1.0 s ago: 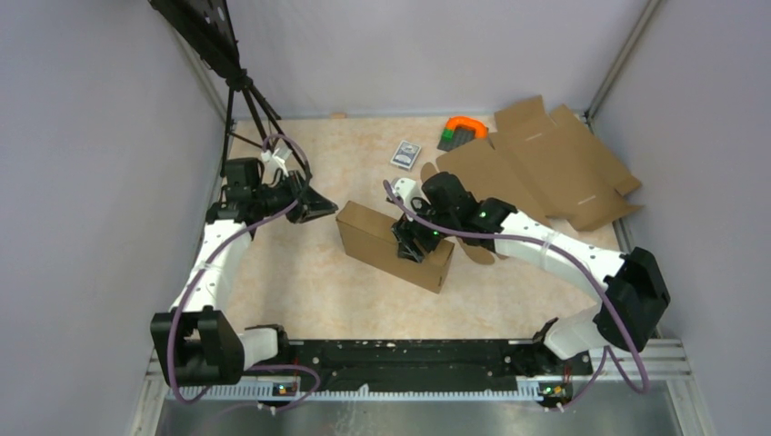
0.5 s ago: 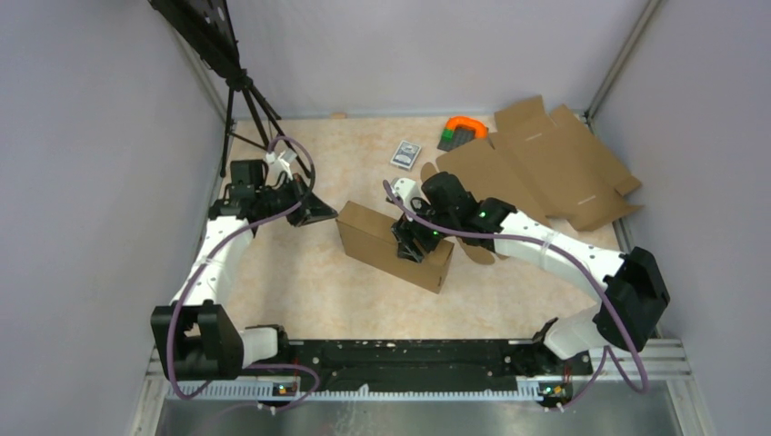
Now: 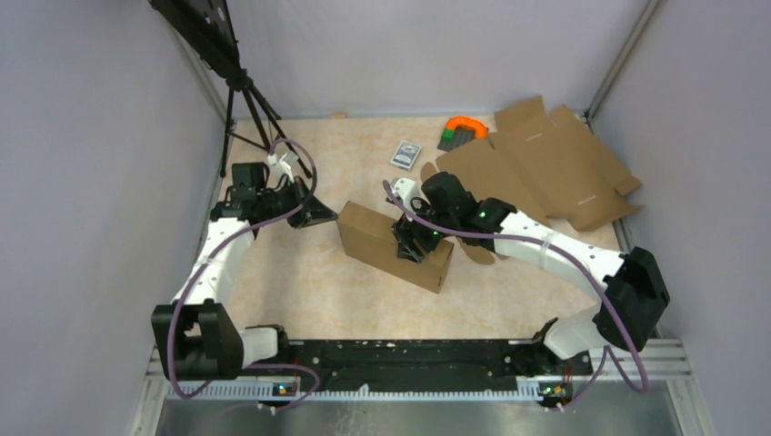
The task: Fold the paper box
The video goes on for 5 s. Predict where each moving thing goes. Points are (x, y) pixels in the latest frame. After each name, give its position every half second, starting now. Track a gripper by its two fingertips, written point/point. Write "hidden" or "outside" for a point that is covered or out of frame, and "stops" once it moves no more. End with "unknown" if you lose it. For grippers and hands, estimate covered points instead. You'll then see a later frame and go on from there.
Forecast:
folded brown cardboard box: (394, 247) (394, 247) (394, 247) (394, 247) (394, 247) (394, 247) (393, 249) (391, 249) (390, 249) (386, 244) (373, 185)
robot's left gripper: (336, 216)/(336, 216) (330, 215)/(333, 214) (343, 199)/(343, 199) (347, 210)/(347, 210) (355, 201)/(355, 201) (356, 214)/(356, 214) (347, 219)/(347, 219) (337, 247)/(342, 245) (324, 250)/(345, 243) (306, 251)/(329, 242) (288, 251)/(314, 241)
robot's right gripper: (399, 254)/(410, 236) (398, 254)/(409, 236) (399, 254)/(411, 236) (400, 254)/(411, 236) (401, 238)/(419, 215) (423, 247)/(423, 247) (438, 241)/(439, 240) (448, 259)/(474, 236) (415, 261)/(434, 231) (401, 253)/(408, 238) (387, 204)/(399, 187)

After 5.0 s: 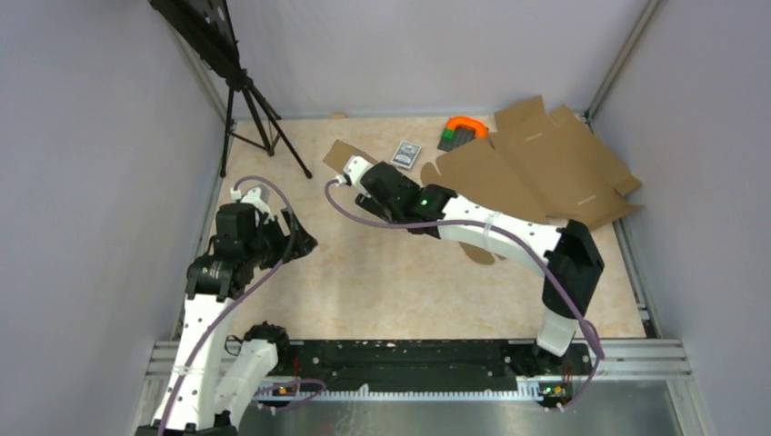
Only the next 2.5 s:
folded brown cardboard box: (372, 179) (372, 202) stops
robot's left gripper: (288, 251)/(314, 241) (292, 251)/(322, 240) (310, 230)/(340, 224) (266, 223)/(299, 215) (258, 215)/(289, 207) (264, 209)/(295, 204)
robot's right gripper: (386, 203)/(398, 184) (385, 206)/(410, 175) (492, 199)/(528, 196) (505, 219)/(541, 218) (517, 212)/(551, 215) (515, 208)/(550, 210)

